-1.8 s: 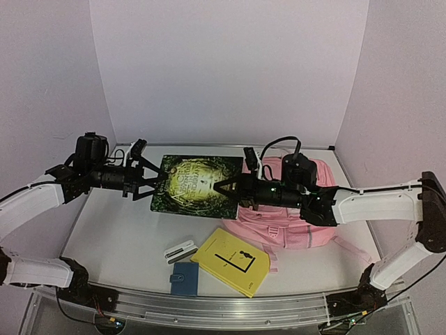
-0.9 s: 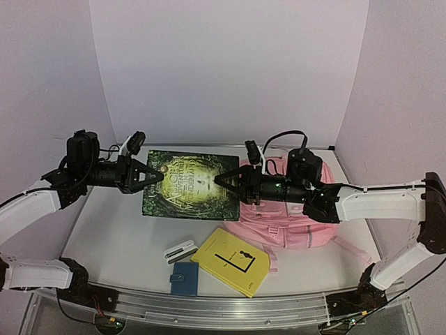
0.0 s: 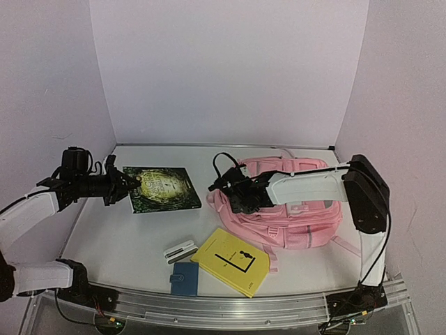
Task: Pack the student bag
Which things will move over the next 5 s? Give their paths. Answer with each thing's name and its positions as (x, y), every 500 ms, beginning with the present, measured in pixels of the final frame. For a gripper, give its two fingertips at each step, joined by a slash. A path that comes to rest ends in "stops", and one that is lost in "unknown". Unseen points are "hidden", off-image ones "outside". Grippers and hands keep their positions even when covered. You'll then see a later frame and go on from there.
green illustrated book: (162, 188) (162, 193) (188, 191) (213, 189) (238, 187) (247, 196) (252, 197) hidden hidden hidden hidden
pink backpack: (280, 203) (282, 200) (270, 200) (258, 200) (247, 200) (247, 200) (250, 196) (251, 193) stops
left gripper: (141, 184)/(139, 187) (141, 187)/(139, 191) (168, 184)/(166, 188) (194, 182)/(192, 186) (220, 179)/(219, 184) (229, 180)/(227, 187) (189, 168)/(181, 175) (180, 186)/(169, 191) (188, 214)/(175, 217) (215, 239)/(201, 243) (231, 259)/(215, 263)
right gripper: (217, 200)/(223, 206) (235, 193)/(239, 197) (234, 185)/(237, 188) (233, 177)/(235, 180) (231, 169)/(233, 172) (233, 168)/(235, 170) (227, 178)/(229, 181) (222, 173)/(227, 180) (223, 177)/(231, 187) (241, 225)/(253, 232) (239, 230)/(251, 237)

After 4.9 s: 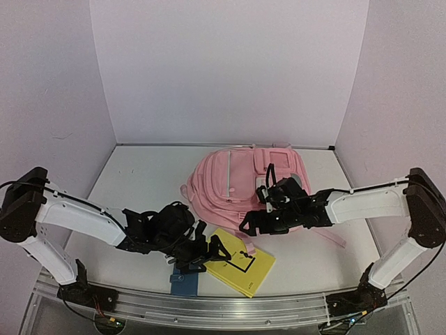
yellow book: (233, 261) (233, 261) (232, 260) (230, 259) (223, 254) (215, 252) (213, 254) (205, 238) (196, 220) (200, 198) (211, 174)
white stapler: (180, 251) (180, 251) (178, 251) (177, 250) (176, 249) (170, 248) (164, 247) stops
left gripper: (231, 258)/(215, 262) (231, 262)/(216, 265) (229, 255)/(215, 261) (226, 247)/(213, 254) (223, 240)/(211, 248) (212, 240)/(203, 247) (201, 242)/(196, 247) (193, 227)/(189, 231) (185, 211)/(182, 214) (186, 190)/(182, 196) (192, 167)/(187, 177)
right gripper: (239, 228)/(251, 234) (238, 242)/(253, 246) (240, 251)/(256, 252) (245, 253)/(255, 256) (241, 248)/(248, 253) (232, 245)/(238, 250) (230, 252)/(237, 256) (227, 230)/(238, 239) (225, 206)/(238, 219) (226, 189)/(237, 201) (229, 176)/(236, 184)

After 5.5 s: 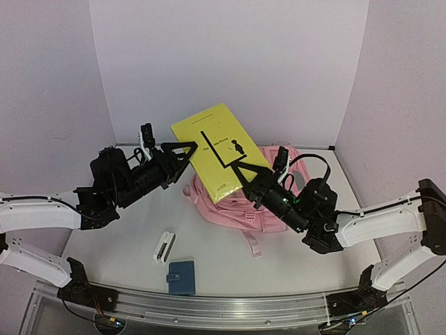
green illustrated book: hidden hidden hidden hidden hidden hidden hidden hidden hidden (245, 197) (237, 201)
yellow book: (221, 152) (221, 165) (220, 177) (216, 189) (203, 192) (181, 190) (150, 188) (140, 193) (138, 189) (150, 175) (184, 184)
pink backpack: (252, 190) (252, 190) (252, 190) (252, 190) (252, 190) (252, 190) (252, 190) (253, 190) (252, 190) (245, 195) (236, 199)
left gripper: (197, 145)/(191, 160) (193, 158)/(189, 169) (190, 171)/(187, 178) (187, 178)/(185, 183) (177, 184)/(175, 188) (159, 188)/(157, 191) (132, 187)/(131, 191) (124, 193)/(122, 196) (122, 189)/(120, 193) (132, 176)/(131, 180) (165, 183)/(164, 187)
right gripper: (231, 164)/(235, 168) (234, 172)/(237, 176) (237, 180)/(240, 183) (235, 188)/(237, 191) (232, 182)/(241, 188) (224, 176)/(238, 186) (211, 185)/(218, 194) (209, 197)/(215, 201) (217, 191)/(220, 194) (226, 178)/(228, 180) (220, 171)/(222, 174)

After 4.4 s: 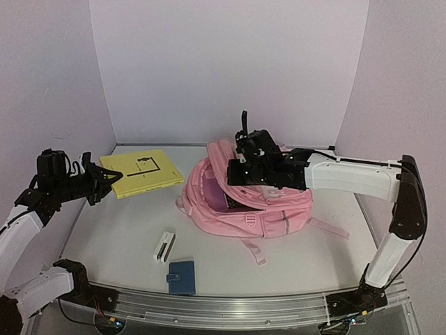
green illustrated book: (248, 195) (238, 200) (236, 202) (236, 202) (236, 202) (237, 204) (238, 207) hidden hidden hidden hidden
yellow book: (141, 173) (175, 181) (208, 185) (230, 182) (226, 191) (226, 193) (224, 196) (220, 197) hidden hidden hidden
pink backpack: (248, 194) (237, 199) (236, 200) (236, 200) (236, 200) (236, 202) (236, 205) (232, 203) (228, 201) (225, 198) (225, 198)
left gripper: (123, 174)/(122, 178) (156, 181)/(155, 184) (189, 182)/(187, 186) (209, 171)/(206, 175) (201, 165)/(192, 170) (188, 175)/(180, 175) (188, 180)/(185, 181) (183, 189)/(181, 190) (206, 206)/(202, 207) (233, 224)/(226, 224) (202, 205)/(193, 208)
right gripper: (228, 180)/(230, 183) (221, 171)/(222, 174) (219, 172)/(221, 175) (220, 172)/(221, 175) (222, 172)/(224, 174) (222, 180)/(224, 182) (223, 190)/(225, 193) (224, 197)/(226, 200) (236, 188)/(240, 195) (249, 177)/(257, 188) (222, 186)/(229, 199)

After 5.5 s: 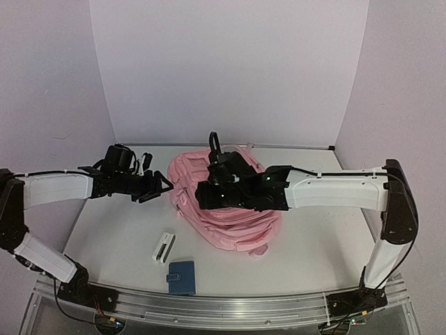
left gripper: (174, 187)/(162, 193) (182, 187)/(175, 191) (187, 188)/(183, 191) (185, 191)/(183, 194) (182, 191)/(181, 193) (182, 191)/(181, 193) (186, 194)/(182, 197) (186, 188)/(181, 191) (186, 191)/(182, 194) stops
right gripper: (196, 195)/(202, 208) (204, 191)/(209, 205) (209, 188)/(213, 203) (209, 189)/(214, 204) (213, 190)/(217, 204) (218, 195)/(222, 207) (219, 201)/(223, 213) stops

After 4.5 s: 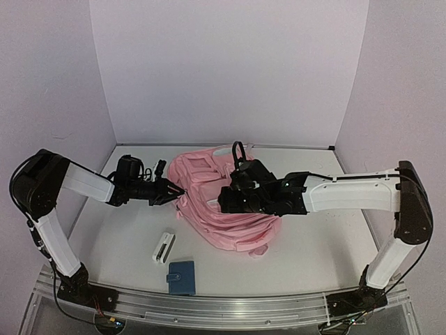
pink backpack: (225, 198) (225, 198) (226, 198) (226, 199) (226, 199) (223, 199) (220, 200) (214, 201) (210, 203) (209, 205) (208, 207)
white stapler: (164, 248) (164, 248) (164, 248) (164, 248) (164, 248) (164, 248) (164, 248) (164, 249) (163, 253) (163, 257) (165, 259)
left gripper: (185, 191)/(183, 193) (183, 191)/(181, 193) (190, 202)/(189, 204) (187, 206)/(186, 207) (187, 205)/(186, 207) (189, 210)/(188, 212) (191, 215)/(190, 217) (198, 223)/(197, 225) (214, 233)/(213, 235) (231, 237)/(231, 238) (238, 235)/(238, 237)
right gripper: (218, 200)/(222, 212) (218, 200)/(222, 212) (218, 200)/(222, 212) (229, 206)/(232, 217) (234, 207)/(236, 216) (235, 209)/(237, 216) (237, 210)/(238, 216) (236, 210)/(237, 214) (235, 206)/(236, 210) stops

